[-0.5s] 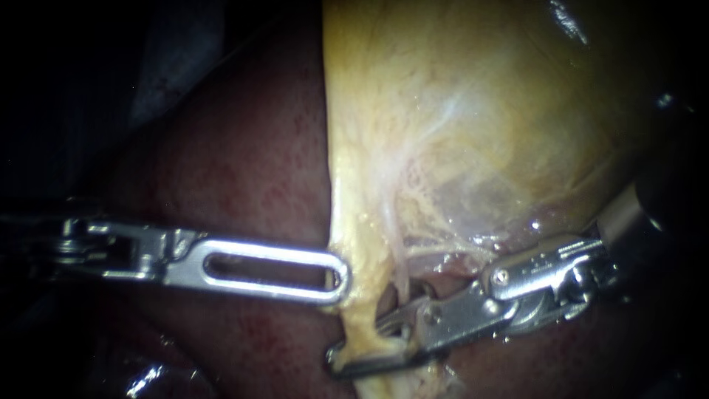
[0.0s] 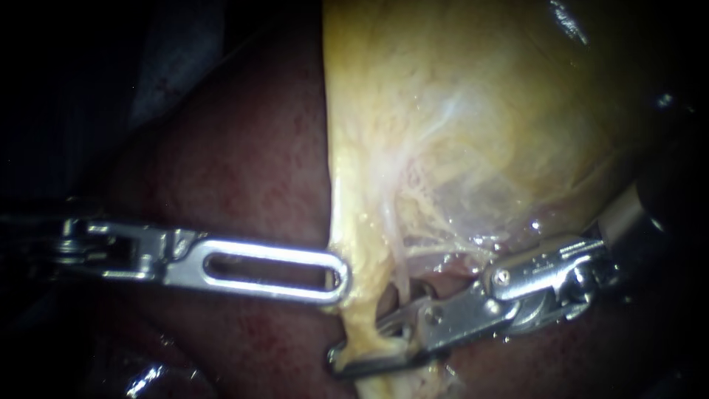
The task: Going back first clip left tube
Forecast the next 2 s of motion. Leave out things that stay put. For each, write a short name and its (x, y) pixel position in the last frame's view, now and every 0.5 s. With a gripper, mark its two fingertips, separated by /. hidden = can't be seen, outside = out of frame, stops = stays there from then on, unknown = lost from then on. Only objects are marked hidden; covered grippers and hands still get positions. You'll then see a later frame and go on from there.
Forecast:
left gripper: (351, 274)/(345, 282) (351, 274)/(345, 282) (350, 275)/(343, 282) (353, 270)/(347, 277) (360, 261)/(354, 268)
right gripper: (330, 354)/(335, 372) (346, 331)/(358, 389) (384, 311)/(398, 376) (429, 271)/(446, 342) (478, 219)/(498, 294)

